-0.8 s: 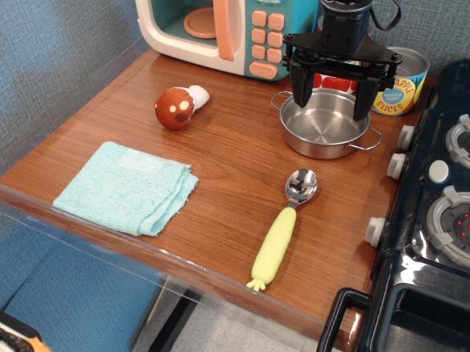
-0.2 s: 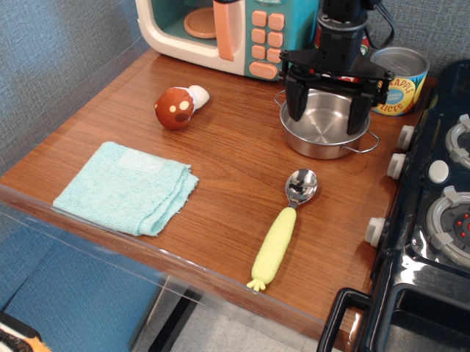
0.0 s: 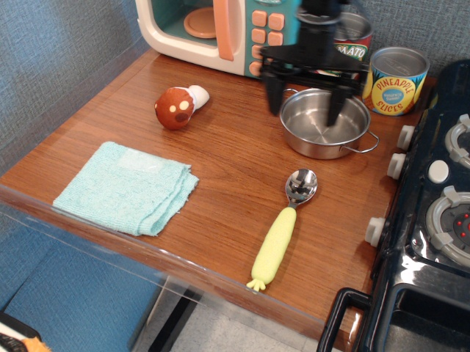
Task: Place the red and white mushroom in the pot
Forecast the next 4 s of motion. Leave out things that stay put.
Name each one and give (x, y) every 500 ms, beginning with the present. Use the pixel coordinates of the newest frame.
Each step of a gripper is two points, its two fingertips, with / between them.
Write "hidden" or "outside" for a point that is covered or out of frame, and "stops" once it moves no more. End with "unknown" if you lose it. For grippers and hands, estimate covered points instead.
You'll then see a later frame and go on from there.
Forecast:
red and white plush mushroom: (181, 106) (181, 106) (181, 106) (180, 106) (188, 99) (247, 91) (338, 83) (328, 106) (321, 119)
black robot gripper: (275, 114)/(330, 125) (221, 101)/(275, 109) (167, 87)/(219, 92) (149, 101)/(198, 106) (163, 108)/(202, 111) (222, 103)/(260, 106) (311, 95)/(352, 98) (306, 101)/(356, 106) (295, 92)/(353, 98)

